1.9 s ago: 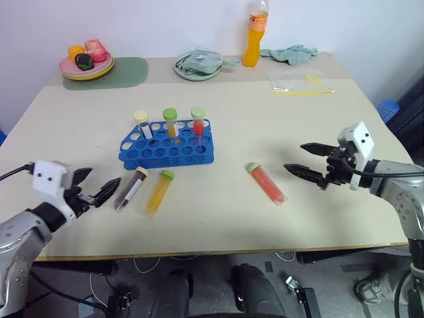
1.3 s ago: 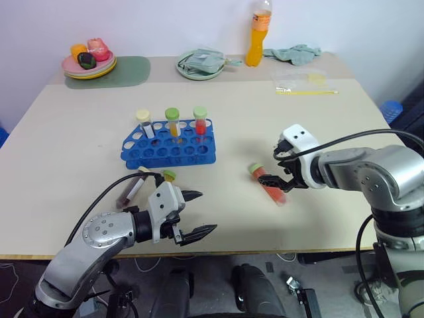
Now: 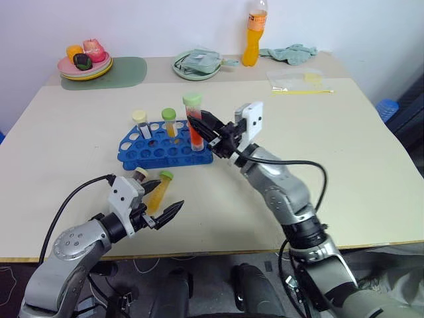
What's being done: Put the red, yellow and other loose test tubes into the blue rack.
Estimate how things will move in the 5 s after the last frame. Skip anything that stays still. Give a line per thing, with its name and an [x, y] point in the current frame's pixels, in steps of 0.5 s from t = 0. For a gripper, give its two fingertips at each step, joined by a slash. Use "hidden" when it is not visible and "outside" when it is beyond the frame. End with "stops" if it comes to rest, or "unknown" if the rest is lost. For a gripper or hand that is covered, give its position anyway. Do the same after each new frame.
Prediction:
red test tube with light green cap: [195, 123] [192, 131] [192, 132] [194, 141] [195, 143] [196, 143] [197, 142] [199, 142] stops
yellow test tube with green cap: [158, 193] [155, 193] [155, 193] [155, 193] [155, 193] [156, 193] [158, 194] [146, 142] [171, 127] [175, 130] [175, 132]
left gripper: [162, 181]/[184, 200] [162, 182]/[186, 201] [163, 180]/[187, 199] [162, 180]/[186, 198] [147, 178]/[167, 186] [152, 179]/[173, 191] [155, 187]/[166, 192] [140, 134]/[156, 141] [165, 120]/[179, 123] [169, 122]/[183, 124] [170, 123]/[184, 125]
right gripper: [199, 110]/[187, 117] [197, 121]/[184, 126] [197, 120]/[184, 126] [202, 118]/[181, 130] [217, 125]/[203, 148] [214, 154]/[209, 185] [209, 163]/[205, 195] [209, 167]/[204, 199] [206, 158]/[197, 188] stops

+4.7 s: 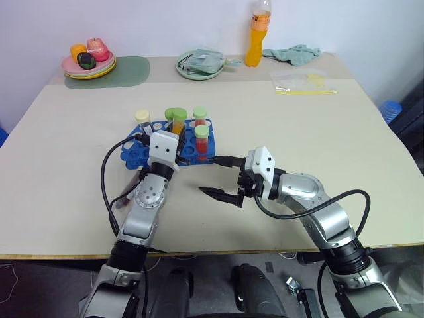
yellow test tube with green cap: [177, 131] [174, 137] [173, 144] [173, 144] [172, 144] [170, 145] [169, 145] [174, 144] stops
dark brown test tube with cream cap: [132, 189] [132, 189] [132, 189] [132, 189] [131, 189] [122, 189] [111, 174] [119, 119] [142, 133] [143, 137] [144, 141]
left gripper: [171, 123]/[185, 125] [166, 125]/[186, 129] [140, 115]/[174, 122] [96, 116]/[138, 123] [109, 163]/[139, 174] [117, 180]/[135, 189] [108, 169]/[121, 174] [112, 116]/[128, 113] [133, 127]/[148, 127] [118, 142]/[139, 145] [103, 157]/[130, 164]
right gripper: [208, 158]/[199, 187] [208, 160]/[199, 188] [209, 160]/[200, 189] [209, 161]/[200, 190] [205, 161]/[197, 190] [204, 161]/[196, 190] [204, 162]/[196, 191] [199, 161]/[192, 191] [200, 162]/[192, 190] [223, 158]/[214, 184] [246, 154]/[236, 178]

